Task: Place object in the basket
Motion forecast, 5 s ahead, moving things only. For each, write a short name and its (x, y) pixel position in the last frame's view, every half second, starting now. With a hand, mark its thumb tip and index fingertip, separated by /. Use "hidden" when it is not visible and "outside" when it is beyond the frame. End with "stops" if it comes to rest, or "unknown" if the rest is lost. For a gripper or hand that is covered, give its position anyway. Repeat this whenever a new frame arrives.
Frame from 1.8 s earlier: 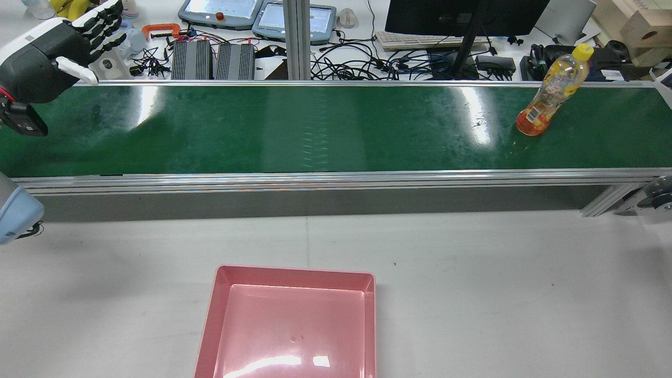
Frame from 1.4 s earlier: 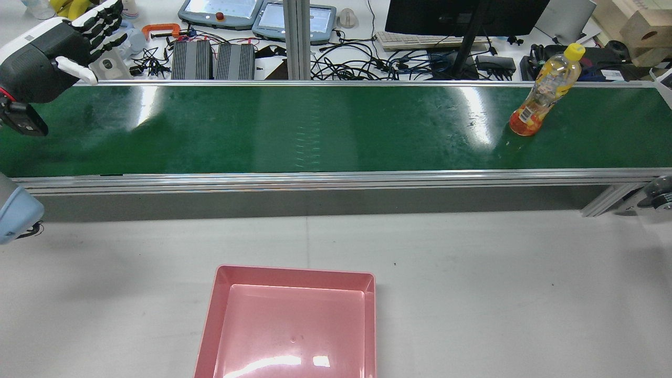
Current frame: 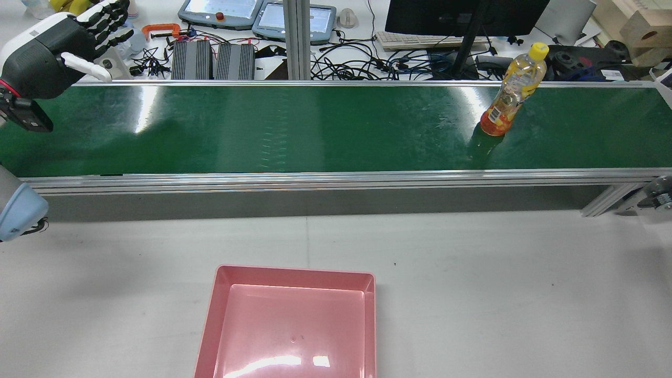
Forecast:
orange drink bottle with yellow cap: (513, 90) (506, 90) (498, 90) (485, 90) (477, 90) (465, 90) (455, 90) (446, 90) (436, 90) (426, 90) (417, 90)

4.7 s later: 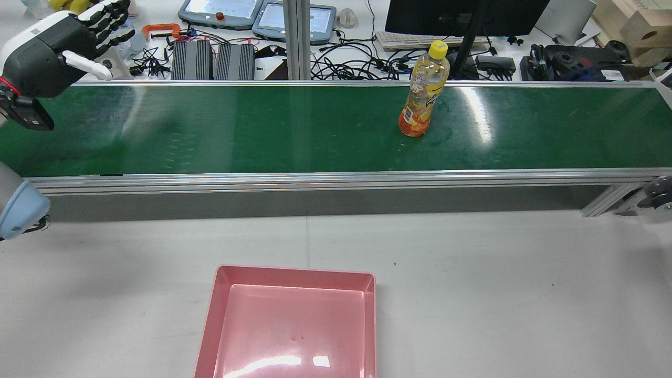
orange drink bottle with yellow cap: (423, 90) (413, 90) (401, 90) (391, 90) (381, 90) (371, 90) (360, 90) (349, 89) (339, 89) (331, 89) (318, 89)
black and white robot hand: (110, 78)/(128, 0) (110, 78)/(128, 0) (112, 80)/(129, 0) (112, 80)/(130, 0) (112, 80)/(130, 0) (113, 76)/(131, 0) (114, 74)/(132, 0) (116, 72)/(133, 0) (121, 77)/(140, 1) (134, 85)/(154, 7) (140, 88)/(160, 11)

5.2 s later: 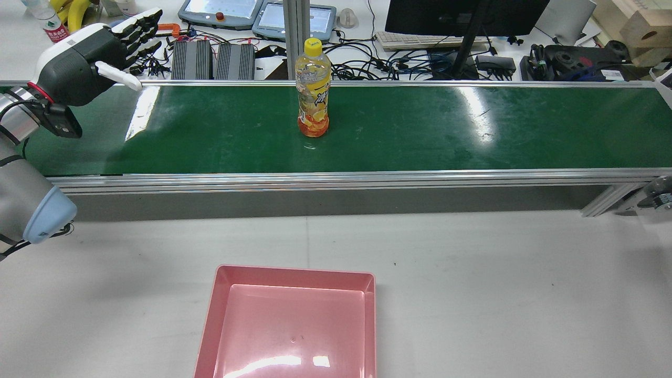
orange drink bottle with yellow cap: (313, 89) (303, 89) (291, 89) (284, 89) (270, 89) (259, 89) (247, 89) (236, 89) (226, 88) (216, 87) (216, 82)
black and white robot hand: (140, 88)/(161, 11) (140, 87)/(161, 10) (141, 85)/(163, 4) (149, 85)/(171, 2) (188, 95)/(210, 13) (207, 104)/(230, 22) (216, 109)/(240, 27) (224, 112)/(250, 31) (227, 108)/(249, 44) (224, 98)/(239, 77) (227, 91)/(239, 85)

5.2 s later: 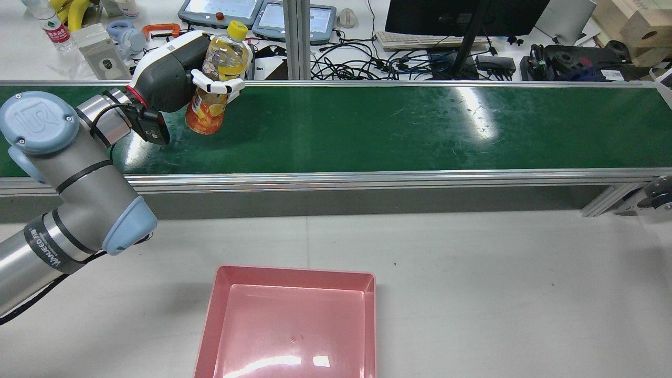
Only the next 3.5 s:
orange drink bottle with yellow cap: (217, 80) (239, 113) (261, 183) (307, 240) (333, 269) (311, 300) (280, 334) (249, 367)
black and white robot hand: (229, 89)/(240, 83) (247, 131)/(257, 126) (265, 209)/(284, 200) (316, 273)/(346, 214) (347, 302)/(387, 230) (334, 316)/(384, 230) (313, 328)/(374, 225) (292, 341)/(363, 221)

